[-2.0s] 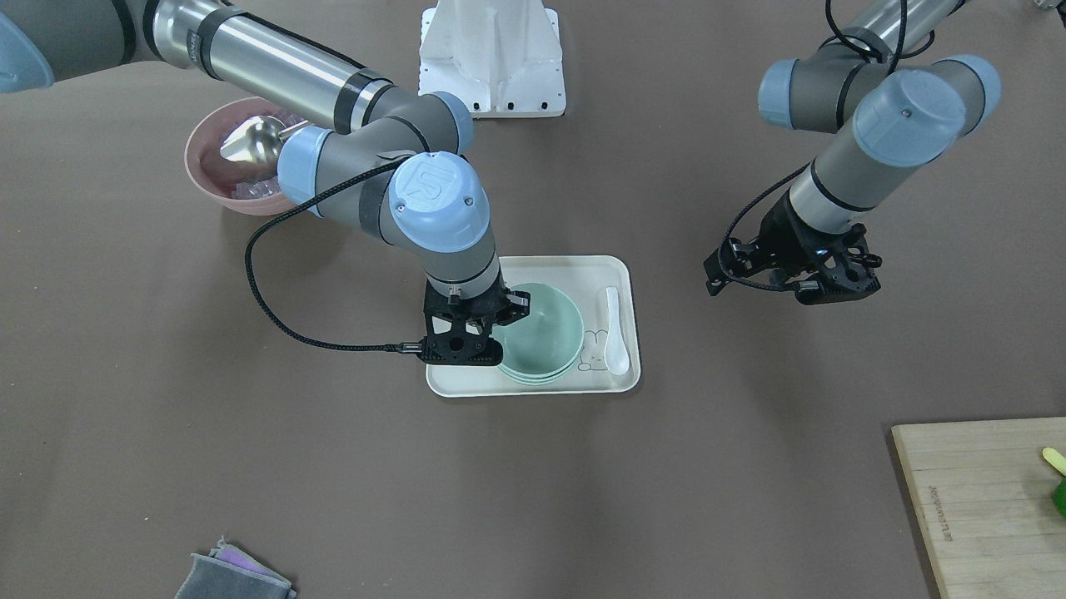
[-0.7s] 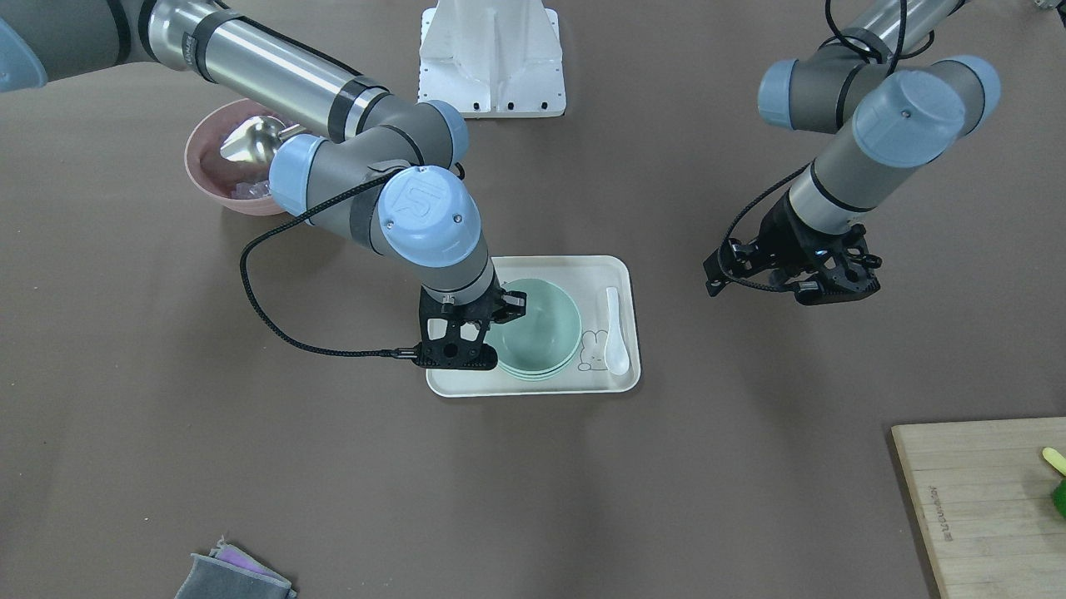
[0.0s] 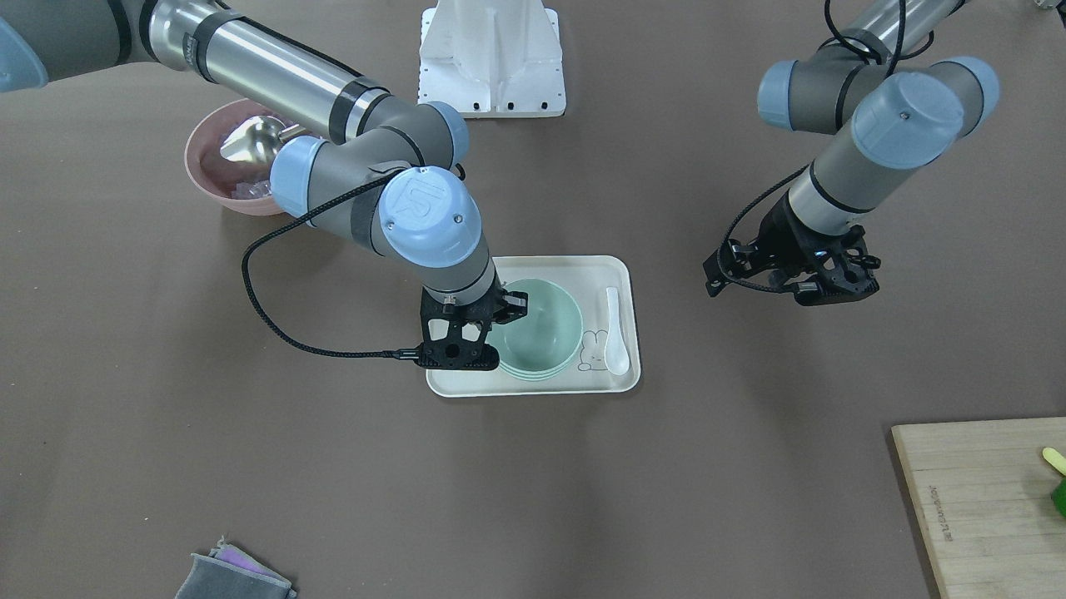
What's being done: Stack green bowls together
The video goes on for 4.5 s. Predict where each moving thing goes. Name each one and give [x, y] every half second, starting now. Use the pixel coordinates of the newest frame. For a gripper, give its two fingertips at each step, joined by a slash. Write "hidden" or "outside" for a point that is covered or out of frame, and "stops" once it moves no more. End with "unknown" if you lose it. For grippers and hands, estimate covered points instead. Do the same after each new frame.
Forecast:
robot's left gripper: [768, 287]/[711, 291] [768, 286]/[711, 291] [768, 287]/[711, 291] [769, 287]/[713, 292] [828, 273]/[766, 278] [1054, 233]/[975, 235] outside outside outside outside
robot's right gripper: [492, 329]/[489, 329] [495, 334]/[492, 334] [498, 333]/[493, 333] [516, 328]/[465, 329] [439, 316]/[373, 313] [250, 318]/[178, 320] outside outside outside outside

